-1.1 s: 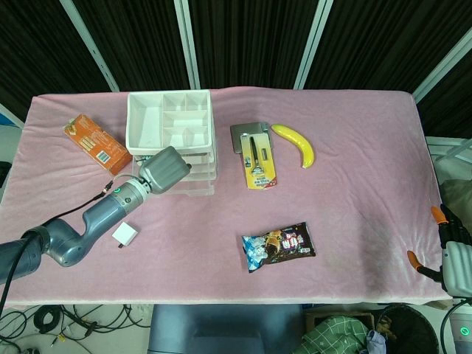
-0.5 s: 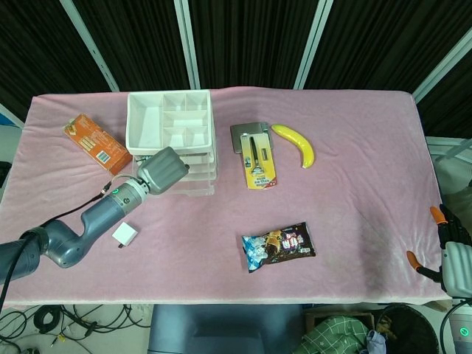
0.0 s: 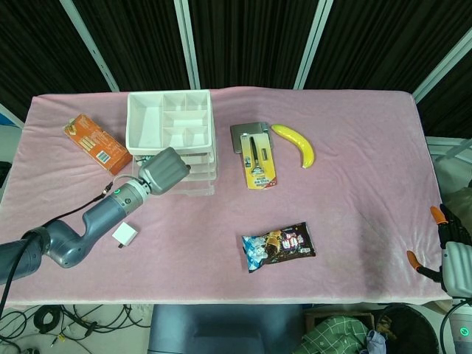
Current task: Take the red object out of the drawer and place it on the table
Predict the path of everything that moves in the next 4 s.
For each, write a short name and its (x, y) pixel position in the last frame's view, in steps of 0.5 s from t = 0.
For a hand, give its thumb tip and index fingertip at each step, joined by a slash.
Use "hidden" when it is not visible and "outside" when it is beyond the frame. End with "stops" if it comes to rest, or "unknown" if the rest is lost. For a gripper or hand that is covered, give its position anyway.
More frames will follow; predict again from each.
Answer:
small red ball: hidden hidden hidden (151, 199) hidden hidden hidden hidden (147, 244)
left robot hand: (172, 182)/(181, 176) (172, 182)/(181, 176) (176, 167)/(187, 159) (149, 200)/(161, 190) (139, 232)/(151, 223) (140, 241)/(151, 233) (144, 246)/(155, 237) (141, 242)/(156, 226) (136, 235)/(156, 206)

